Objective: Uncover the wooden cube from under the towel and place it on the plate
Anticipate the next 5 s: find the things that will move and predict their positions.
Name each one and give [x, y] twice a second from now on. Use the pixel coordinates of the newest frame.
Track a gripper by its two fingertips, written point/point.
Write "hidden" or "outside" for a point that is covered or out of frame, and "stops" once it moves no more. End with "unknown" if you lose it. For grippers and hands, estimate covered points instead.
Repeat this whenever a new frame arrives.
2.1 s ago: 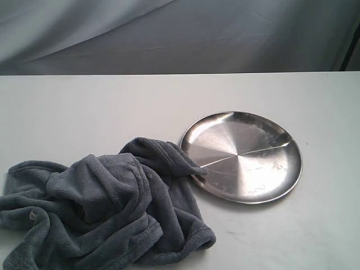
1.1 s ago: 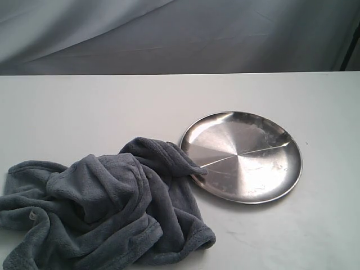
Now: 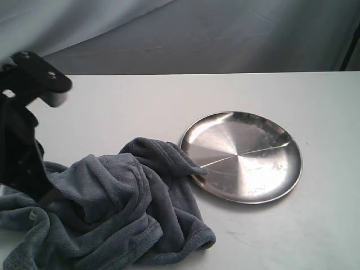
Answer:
robot's left gripper: [40, 179]/[40, 179] [115, 182]/[118, 184] [112, 125]/[112, 125] [32, 130]/[32, 130] outside [38, 178]/[38, 178] [110, 223]/[110, 223] [180, 205]/[210, 243] [179, 221]/[206, 265] [185, 238]/[194, 253] [185, 193]/[187, 195]

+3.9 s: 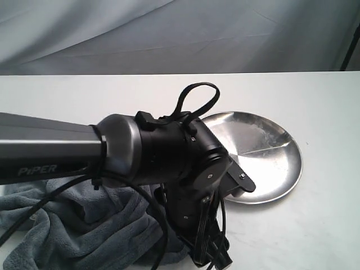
grey towel: [104, 207] [101, 206] [98, 205] [96, 204] [87, 177] [59, 163] [52, 173] [51, 196] [48, 198] [37, 204] [30, 207]
robot's left gripper: [180, 219]/[207, 263] [181, 231]/[199, 261] [183, 208]/[184, 209] [155, 134]/[156, 135] [91, 72]/[93, 72] [15, 53]/[17, 53] outside outside outside outside outside

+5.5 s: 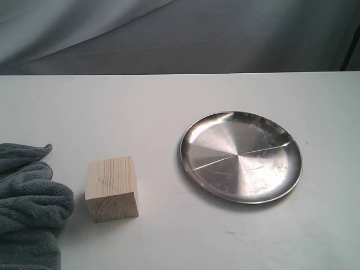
robot's left gripper: outside outside [20, 110]/[30, 114] [81, 135]/[88, 151] [97, 117]/[112, 167] [117, 140]/[123, 190] [120, 145]/[118, 195] [112, 155]/[110, 201] [116, 168]/[115, 213] [116, 180]/[115, 218] [115, 182]/[115, 217]

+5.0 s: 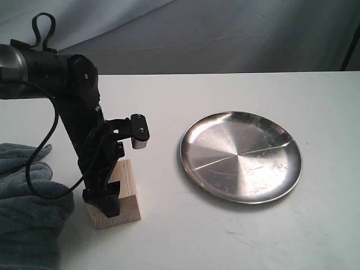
wooden cube: [112, 194] [112, 182] [141, 152] [170, 130] [198, 123] [221, 132] [230, 146] [227, 146] [231, 140] [232, 140] [233, 144]
robot's left gripper: [115, 182]/[115, 217] [112, 169]/[116, 205] [130, 128]/[144, 159] [161, 118]/[185, 145] [191, 112]/[220, 131] [207, 117]/[236, 136] [221, 138]/[250, 160] [216, 135]/[245, 157] [222, 132]/[252, 153] [223, 125]/[256, 145] [220, 131]/[257, 149]

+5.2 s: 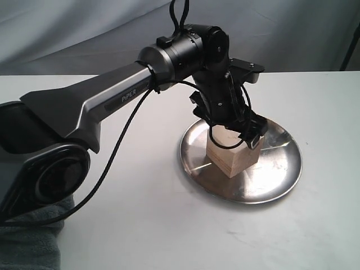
robot's left gripper: [221, 129]/[258, 147] [227, 104]/[265, 120] [207, 90]/[218, 98] [176, 78]/[176, 78] [146, 77]/[146, 77] [81, 81]/[81, 81] outside outside outside outside outside

